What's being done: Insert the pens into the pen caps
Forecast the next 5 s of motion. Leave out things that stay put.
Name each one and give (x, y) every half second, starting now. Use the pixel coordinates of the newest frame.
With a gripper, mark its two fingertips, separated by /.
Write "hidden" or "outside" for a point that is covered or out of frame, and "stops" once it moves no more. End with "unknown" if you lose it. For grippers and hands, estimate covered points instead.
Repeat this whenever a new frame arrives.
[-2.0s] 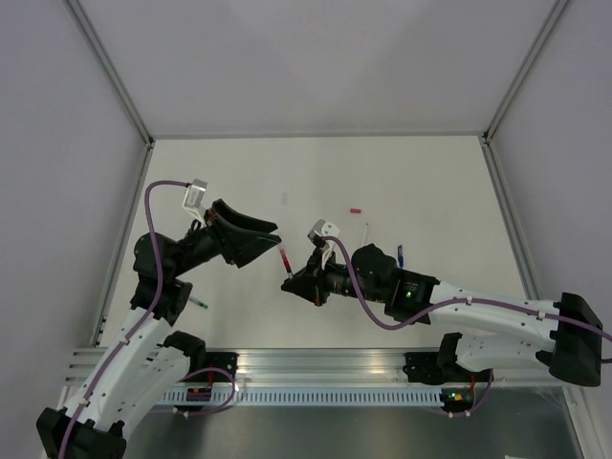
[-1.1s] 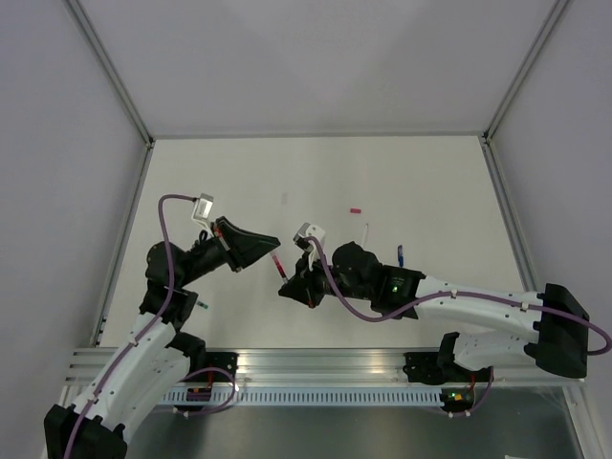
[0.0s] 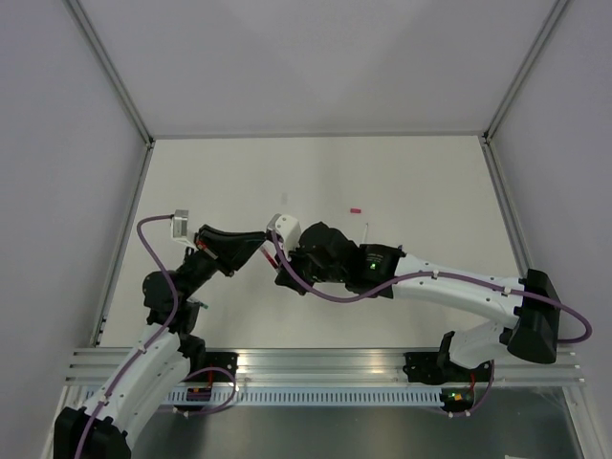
red pen with clear cap: (271, 259) (282, 236) hidden hidden hidden (327, 263) stops
green pen: (192, 299) (192, 299) (192, 299) (192, 299) (192, 299) (192, 299) (192, 299) (192, 298) (210, 275) (240, 256) (253, 259)
robot's left gripper: (267, 236)/(267, 236) (277, 230)/(283, 241) (266, 233)/(284, 234) (245, 245)/(268, 240) (237, 245)/(262, 238) (214, 256)/(240, 238) (183, 306)/(199, 281) (193, 311)/(202, 293) (212, 282)/(212, 282) (248, 258)/(248, 258) (256, 267)/(256, 267)
robot's right gripper: (278, 274)/(278, 274) (278, 251)/(278, 251) (325, 264)/(325, 264) (330, 274)/(334, 274) (332, 273)/(341, 272) (332, 255)/(343, 251) (334, 269)/(344, 264) (335, 271)/(346, 265) (335, 271)/(345, 265) (290, 254)/(305, 243) (257, 246)/(270, 232)

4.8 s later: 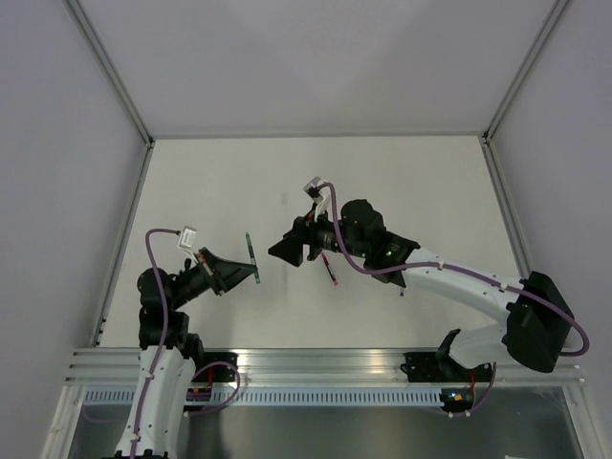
green pen: (252, 258) (254, 260) (252, 262) (253, 258) (256, 245) (255, 247) (248, 245) (248, 247) (249, 248) (252, 248) (289, 265)
clear pen cap: (284, 198) (284, 198) hidden hidden hidden (284, 198) (284, 198) hidden hidden hidden (308, 202)
robot's left gripper: (255, 266)/(255, 266) (257, 268)/(257, 268) (257, 267)/(258, 270) (258, 267)/(258, 267) (262, 250)/(262, 250) (259, 248)/(259, 248) (254, 250)/(254, 250) (254, 251)/(254, 251) (255, 251)/(255, 251) (255, 252)/(255, 252) (297, 275)/(297, 275)
robot's right gripper: (271, 249)/(284, 236) (247, 246)/(256, 236) (243, 245)/(243, 245) (241, 246)/(241, 246) (270, 206)/(290, 199) (282, 159)/(299, 158) (287, 192)/(300, 190) (278, 191)/(291, 190) (284, 197)/(291, 196) (297, 212)/(297, 212) (314, 189)/(315, 189)

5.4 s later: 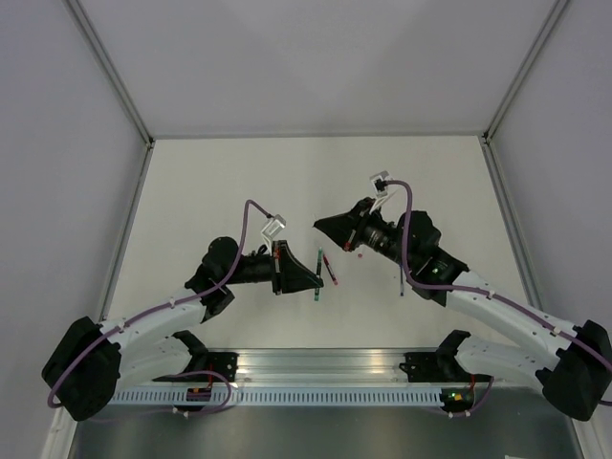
green pen: (318, 274) (318, 273) (317, 274) (316, 274) (314, 273) (312, 272) (315, 269) (317, 265) (317, 261) stops
clear pen cap: (315, 224) (310, 236) (312, 235) (314, 233) (312, 235) (310, 236) (312, 234) (316, 231) (312, 225) (302, 227) (295, 229)
robot's left gripper: (323, 282)/(323, 282) (322, 281)/(322, 281) (320, 281)/(320, 281) (320, 281)/(320, 281) (319, 280)/(319, 280) (315, 278)/(315, 278) (320, 273)/(320, 273) (322, 270)/(322, 270) (322, 267)/(322, 267) stops
robot's right gripper: (318, 220)/(318, 220) (313, 236)/(313, 236) (315, 233)/(316, 232) (316, 232)/(316, 232) (310, 238)/(310, 238) (311, 238)/(311, 238) (314, 235)/(314, 235) (318, 233)/(319, 233) (316, 228)/(316, 228) (304, 227)/(305, 227) (298, 230)/(298, 230)

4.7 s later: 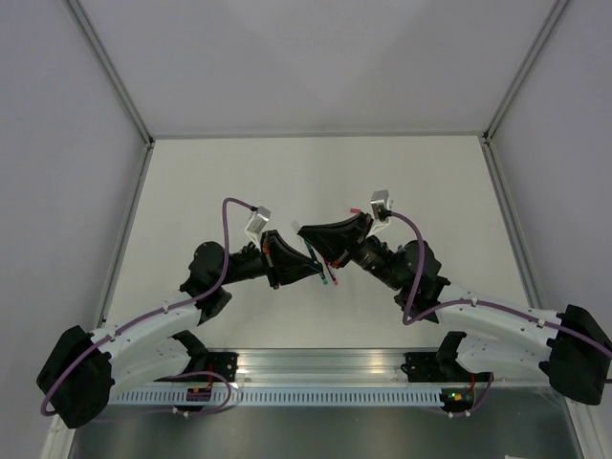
green pen: (314, 259) (315, 259) (316, 259) (315, 261) (316, 269) (314, 287) (313, 297) stops
clear pen cap: (297, 229) (293, 230) (294, 228) (299, 229) (303, 238) (308, 258) (311, 269) hidden hidden hidden hidden
robot's left gripper: (322, 266)/(322, 266) (323, 265)/(323, 265) (324, 257)/(324, 259) (326, 252)/(326, 252) (326, 264)/(326, 264) (324, 293)/(324, 293) stops
robot's right gripper: (301, 229)/(301, 229) (297, 230)/(297, 230) (301, 225)/(301, 225) (306, 228)/(306, 228) (313, 232)/(320, 225) (301, 232)/(310, 222) (298, 266)/(305, 257) (305, 265)/(306, 264) (300, 266)/(301, 264) stops

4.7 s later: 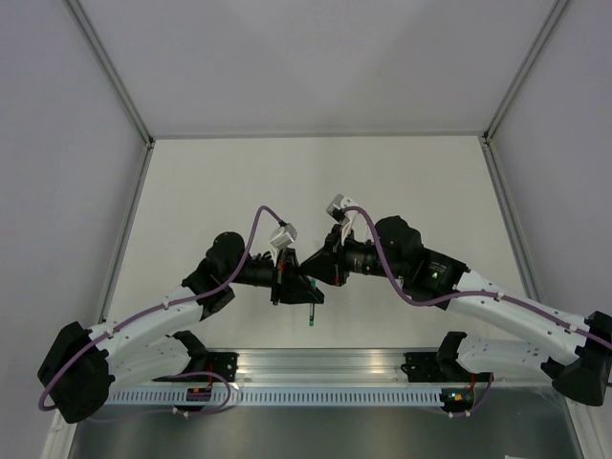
green pen: (313, 298) (313, 297) (315, 294) (316, 293) (317, 292) (318, 292) (318, 292) (319, 286) (317, 270) (314, 262) (312, 257)
clear pen cap: hidden hidden hidden hidden hidden hidden hidden (318, 256) (311, 243) (306, 235) (302, 231)
robot's left gripper: (324, 298)/(324, 298) (324, 297)/(324, 297) (326, 294)/(326, 294) (327, 292)/(327, 292) (328, 291)/(328, 291) (328, 290)/(328, 290) (329, 291)/(329, 291) (330, 285)/(330, 285) (328, 267)/(328, 267) (325, 257)/(325, 257) (325, 253)/(325, 253)
robot's right gripper: (300, 266)/(301, 265) (300, 264)/(301, 262) (301, 262)/(303, 260) (303, 260)/(304, 258) (305, 260)/(306, 258) (304, 261)/(305, 259) (307, 264)/(309, 260) (308, 260)/(321, 243) (327, 278)/(337, 256) (318, 288)/(326, 270) (309, 279)/(314, 267)

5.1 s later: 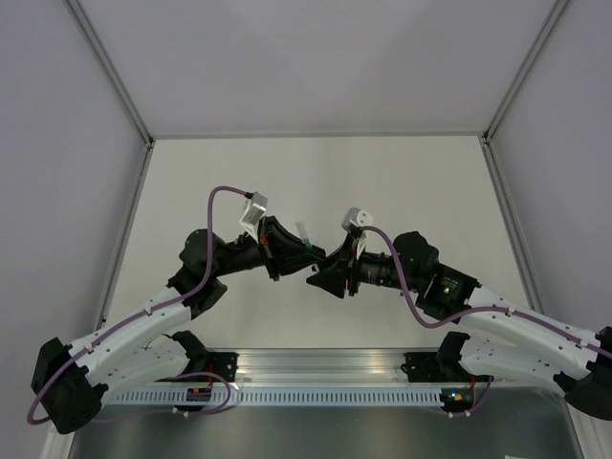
green pen: (311, 256) (314, 256) (322, 254) (325, 258) (319, 257) (314, 258) (312, 254) (313, 250) (321, 243) (321, 247) (309, 266)
clear pen cap: (301, 230) (304, 230) (312, 228) (316, 232) (311, 233) (305, 235) (302, 232) (303, 228) (314, 221) (316, 226) (301, 248)
robot's left gripper: (325, 253)/(325, 253) (325, 251)/(326, 258) (319, 248)/(323, 269) (303, 204)/(314, 225) (324, 222)/(324, 222) (317, 223)/(318, 224) (314, 219)/(315, 220) (312, 217)/(313, 218) (302, 202)/(319, 221) (245, 248)/(274, 248) (211, 242)/(238, 236)
robot's right gripper: (308, 278)/(312, 267) (306, 275)/(306, 275) (313, 269)/(313, 269) (317, 276)/(317, 276) (313, 277)/(313, 277) (310, 273)/(310, 273) (308, 267)/(308, 267) (309, 262)/(309, 262) (316, 246)/(316, 246) (319, 278)/(319, 278) (306, 284)/(308, 283)

